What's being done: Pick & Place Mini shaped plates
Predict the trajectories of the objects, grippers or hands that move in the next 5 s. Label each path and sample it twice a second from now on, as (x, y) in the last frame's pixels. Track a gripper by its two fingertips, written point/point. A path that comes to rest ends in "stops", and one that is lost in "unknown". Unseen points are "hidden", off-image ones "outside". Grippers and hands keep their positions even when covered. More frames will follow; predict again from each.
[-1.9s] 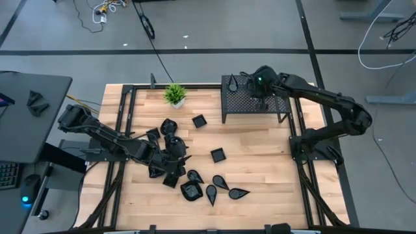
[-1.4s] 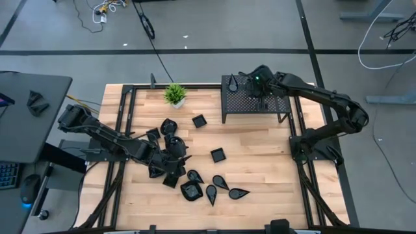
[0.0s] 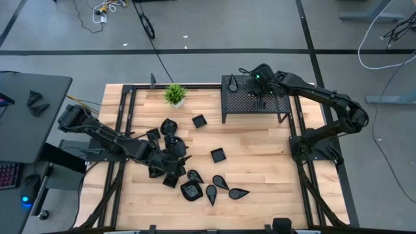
robot's right gripper: (253, 90)/(253, 88) (251, 91)/(252, 90) (250, 86)/(250, 86) (251, 88)/(251, 88) (247, 94)/(247, 94) (254, 92)/(254, 92) (254, 91)/(254, 91) (262, 82)/(262, 82) (260, 83)/(260, 83) (259, 82)/(259, 82) (256, 81)/(256, 81)

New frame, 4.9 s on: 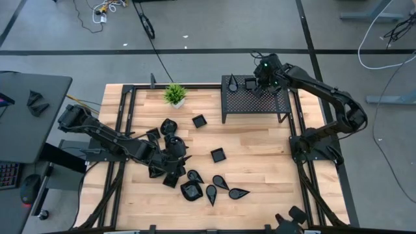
black teardrop mini plate: (238, 193) (238, 193) (238, 193) (238, 193) (238, 193) (238, 191) (238, 189) (239, 188) (238, 185) (238, 173) (239, 159)
robot's right gripper: (258, 80)/(258, 80) (237, 109)/(237, 109) (243, 175)/(241, 168) (248, 200)/(243, 188) (245, 192)/(242, 181) (238, 170)/(240, 160) (237, 204)/(236, 193) (239, 215)/(238, 209) (237, 198)/(237, 197) (236, 184)/(236, 183) (247, 166)/(247, 166)

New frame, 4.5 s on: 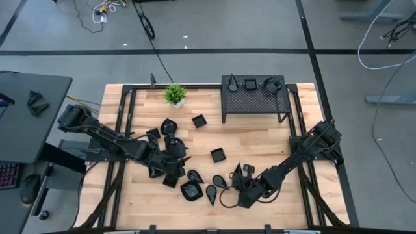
black teardrop mini plate: (238, 173) (239, 159) (239, 159) (239, 159) (238, 158) (237, 158) (237, 149) (236, 126) (235, 103) (233, 86) (233, 84)
robot's right gripper: (236, 184)/(236, 183) (247, 166)/(247, 166) (245, 169)/(249, 163) (240, 167)/(247, 156) (236, 163)/(242, 154) (236, 163)/(241, 156) (235, 163)/(240, 156) (225, 140)/(231, 133) (225, 100)/(233, 96) (229, 86)/(237, 84) (231, 86)/(239, 83)

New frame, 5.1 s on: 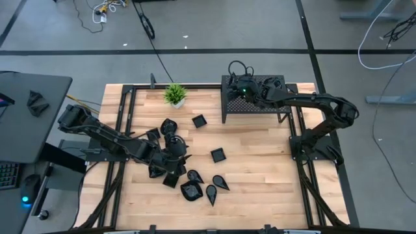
robot's right gripper: (231, 86)/(238, 84) (229, 86)/(238, 84) (228, 85)/(237, 82) (228, 87)/(232, 86) (232, 89)/(232, 89) (232, 87)/(232, 87) (229, 87)/(229, 87) (230, 88)/(230, 87) (227, 86)/(227, 86) (226, 86)/(227, 86) (230, 91)/(230, 91)

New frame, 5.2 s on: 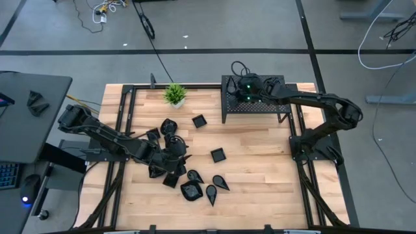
robot's right gripper: (232, 94)/(232, 94) (233, 93)/(233, 92) (234, 90)/(234, 90) (232, 89)/(233, 88) (227, 92)/(227, 92) (226, 90)/(226, 90) (227, 89)/(227, 89) (216, 105)/(216, 105) (224, 162)/(224, 161) (227, 163)/(226, 155) (222, 166)/(220, 160)

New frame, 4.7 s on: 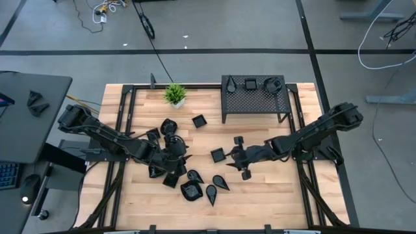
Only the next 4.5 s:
black square mini plate: (218, 155) (218, 155) (218, 155) (225, 139) (232, 123) (244, 99) (250, 86) stops
robot's right gripper: (226, 164)/(224, 156) (220, 168)/(218, 161) (219, 162)/(218, 158) (219, 160)/(219, 160) (220, 153)/(220, 153) (246, 100)/(246, 99) (252, 87)/(252, 87) stops

